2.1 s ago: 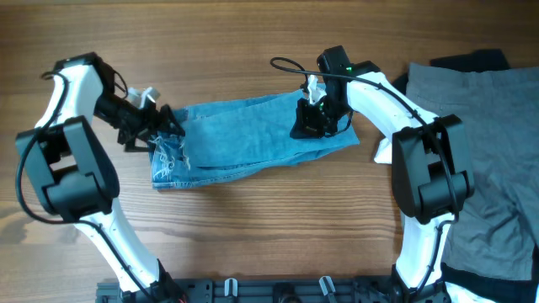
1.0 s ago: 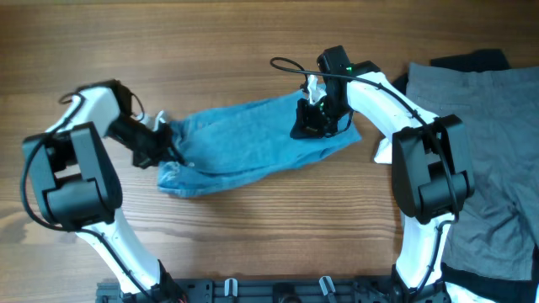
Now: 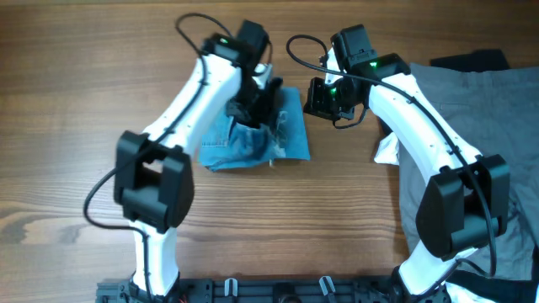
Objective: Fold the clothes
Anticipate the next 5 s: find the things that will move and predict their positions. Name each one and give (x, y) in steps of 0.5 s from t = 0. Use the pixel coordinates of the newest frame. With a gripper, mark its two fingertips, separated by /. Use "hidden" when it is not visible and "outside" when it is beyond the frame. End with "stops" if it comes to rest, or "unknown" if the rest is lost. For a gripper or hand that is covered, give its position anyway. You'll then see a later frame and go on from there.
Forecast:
blue denim jeans: (257, 131) (260, 129) (263, 126) (292, 123) (293, 125) (295, 125) (257, 105) (255, 106) (266, 103) (116, 38) (83, 103)
robot's left gripper: (258, 121)/(271, 121) (185, 79)/(227, 69) (183, 116)/(214, 106) (241, 142)/(250, 142) (251, 143)/(254, 142) (267, 152)/(267, 152) (197, 77)/(218, 63) (215, 120)/(247, 99) (251, 126)/(256, 119) (110, 48)/(112, 47) (71, 128)/(84, 93)
robot's right gripper: (305, 109)/(311, 111) (267, 113)/(282, 108) (293, 119)/(293, 118) (320, 99)/(328, 100) (297, 134)/(300, 135) (314, 93)/(326, 94) (297, 90)/(313, 90) (278, 120)/(280, 120) (278, 122)/(280, 123) (327, 86)/(333, 86) (330, 98)/(334, 98)

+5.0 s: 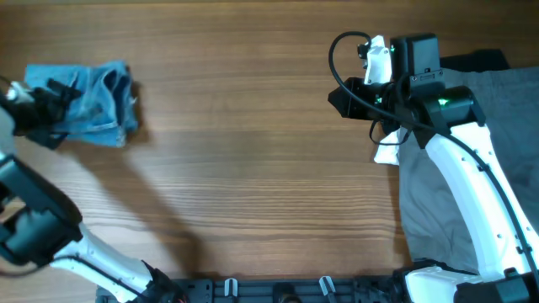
blue denim jeans: (83, 103) (83, 119) (84, 136) (104, 106) (97, 87) (94, 81) stops
robot's left gripper: (71, 128)/(84, 93) (25, 121)/(68, 85) (105, 150)/(105, 150) (108, 65)/(126, 50) (117, 142)/(117, 142) (54, 92)/(78, 67) (86, 151)/(140, 144) (87, 152)/(141, 145) (87, 152)/(141, 144) (96, 144)/(152, 144) (146, 158)/(188, 164)
robot's right gripper: (330, 98)/(334, 98) (345, 99)/(357, 99) (329, 113)/(341, 115) (326, 109)/(337, 111) (325, 109)/(339, 111) (318, 97)/(338, 97) (339, 123)/(385, 107) (345, 142)/(392, 112) (336, 179)/(375, 156) stops

